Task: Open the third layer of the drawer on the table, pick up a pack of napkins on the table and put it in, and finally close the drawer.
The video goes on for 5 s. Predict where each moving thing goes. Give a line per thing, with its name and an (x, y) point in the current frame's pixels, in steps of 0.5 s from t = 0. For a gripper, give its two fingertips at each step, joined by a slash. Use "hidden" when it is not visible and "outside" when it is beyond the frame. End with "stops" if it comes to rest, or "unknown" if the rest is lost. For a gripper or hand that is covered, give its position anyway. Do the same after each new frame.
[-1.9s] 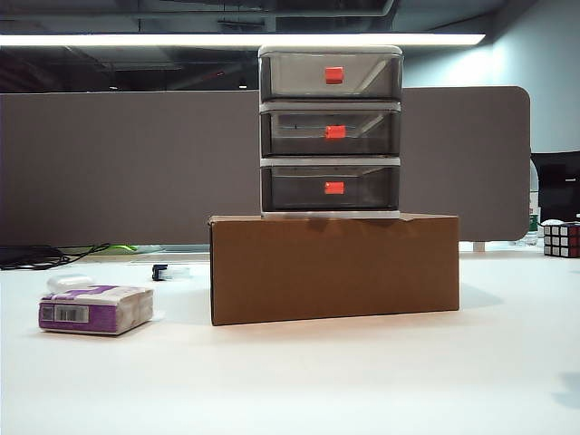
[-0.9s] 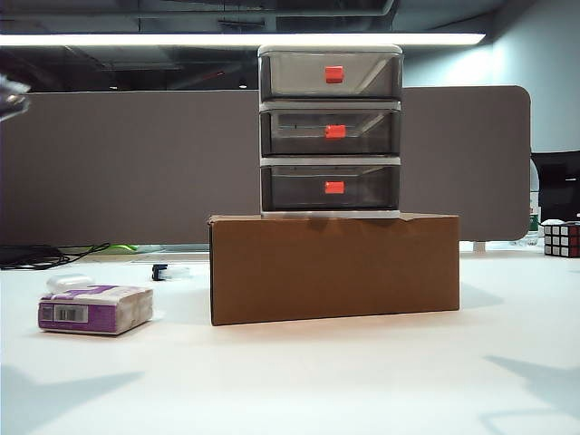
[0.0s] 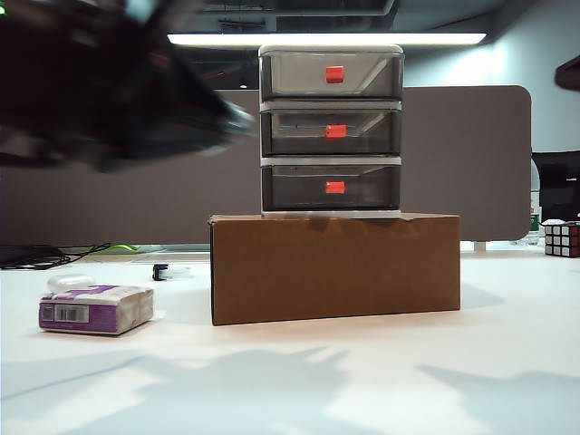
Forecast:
robot's left gripper: (240, 132)/(250, 125) (357, 166)/(371, 163) (355, 179)/(369, 177) (329, 194)/(343, 192) (332, 196)/(363, 195) (323, 188)/(364, 185) (314, 188)/(352, 185) (313, 189)/(350, 185) (314, 190)/(348, 187) (321, 191)/(350, 188) (324, 191)/(345, 189)
robot's right gripper: (562, 78)/(562, 78) (536, 99)/(536, 99) (453, 95)/(453, 95) (442, 71)/(442, 71) (441, 71)/(441, 71) (441, 72)/(441, 72) stops

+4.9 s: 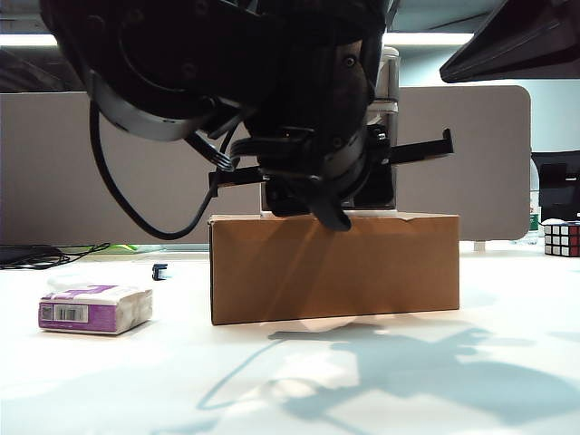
translucent third drawer with red handle: (328, 188) (327, 188) (328, 187) (332, 186) (341, 186) (354, 193) (366, 187) (374, 183) stops
robot's left gripper: (324, 191)/(345, 189) (326, 193)/(337, 192) (333, 192)/(336, 192) (338, 193)/(340, 192) (347, 187)/(350, 187) (367, 197)/(370, 196) (393, 200)/(396, 200) (394, 183)/(398, 183) (379, 190)/(424, 183) (361, 146)/(448, 131) outside
robot's right gripper: (443, 76)/(443, 76) (443, 75)/(443, 75) (422, 89)/(422, 89) (394, 101)/(394, 101) (382, 73)/(382, 73) (382, 71)/(382, 71) (382, 71)/(382, 71) (382, 71)/(382, 71) (382, 70)/(382, 70) (381, 69)/(381, 69) (377, 73)/(377, 73)

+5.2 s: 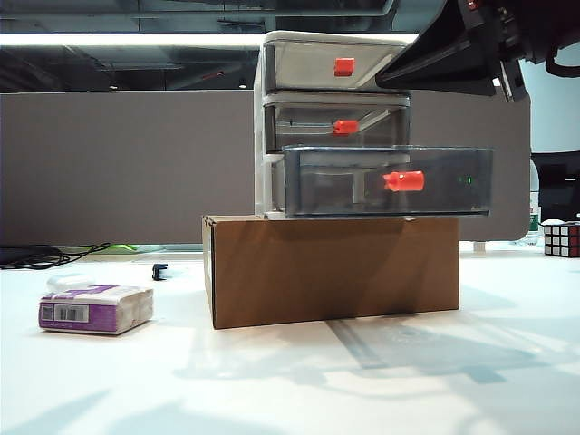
purple and white napkin pack: (95, 310) (95, 310) (95, 310) (95, 310) (98, 309) (105, 306) (110, 303) (108, 281) (129, 111) (313, 86) (372, 111)
translucent third drawer with red handle: (378, 182) (378, 182) (378, 182) (378, 182) (378, 182) (378, 182) (378, 182) (378, 182) (378, 182) (378, 182) (390, 182)
robot's left gripper: outside outside/(72, 111) (63, 112)/(118, 103) (81, 240)/(86, 245) (80, 267)/(70, 303) (103, 299)/(92, 331) (111, 305)/(104, 328) (110, 296)/(107, 307) (115, 150)/(109, 156) (302, 89)/(313, 91) (368, 119)/(385, 121)
robot's right gripper: (378, 82)/(378, 82) (375, 82)/(375, 82) (373, 83)/(373, 83) (373, 84)/(373, 84) (375, 91)/(375, 91) (377, 97)/(377, 97) (377, 100)/(377, 100) (379, 105)/(379, 105) (385, 68)/(385, 68) (394, 24)/(394, 24) outside

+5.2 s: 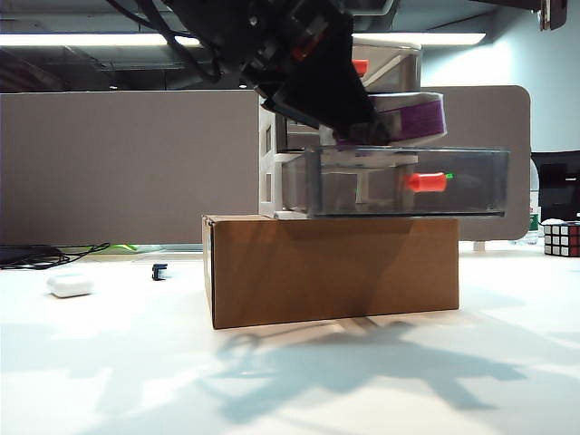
purple and white napkin pack: (383, 121) (387, 173) (383, 183) (365, 185) (336, 186) (334, 186) (334, 186) (327, 187) (323, 187) (322, 187) (318, 188)
translucent third drawer with red handle: (394, 182) (394, 182) (394, 182) (377, 183) (347, 184) (344, 184) (344, 184) (335, 185) (330, 186) stops
white three-tier plastic drawer cabinet: (340, 128) (340, 128) (340, 128) (335, 129) (325, 131) stops
robot's left gripper: (364, 139)/(381, 141) (356, 141)/(386, 144) (346, 145)/(375, 147) (282, 129)/(307, 137) (229, 58)/(241, 38) (283, 133)/(283, 131) (333, 175)/(334, 175) (320, 177)/(321, 177) (325, 191)/(326, 191) (315, 203)/(316, 204) (313, 183)/(314, 183)
robot's right gripper: outside outside (401, 7)/(401, 7) (355, 12)/(355, 12) (344, 15)/(344, 15) outside (312, 17)/(312, 17) (312, 35)/(312, 35) stops

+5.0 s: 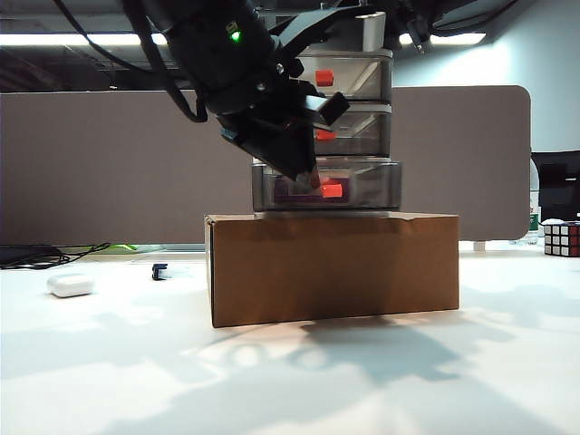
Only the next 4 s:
robot's left gripper: (313, 185)/(314, 186) (313, 181)/(314, 182) (313, 175)/(314, 176) (208, 24)/(209, 24) (19, 49)/(20, 48) (18, 80)/(19, 80) (22, 109)/(23, 109) (4, 142)/(5, 142) outside
robot's right gripper: (314, 39)/(314, 39) (314, 40)/(314, 40) (314, 42)/(314, 42) outside outside (553, 127)/(553, 127) (547, 181)/(547, 181) outside outside

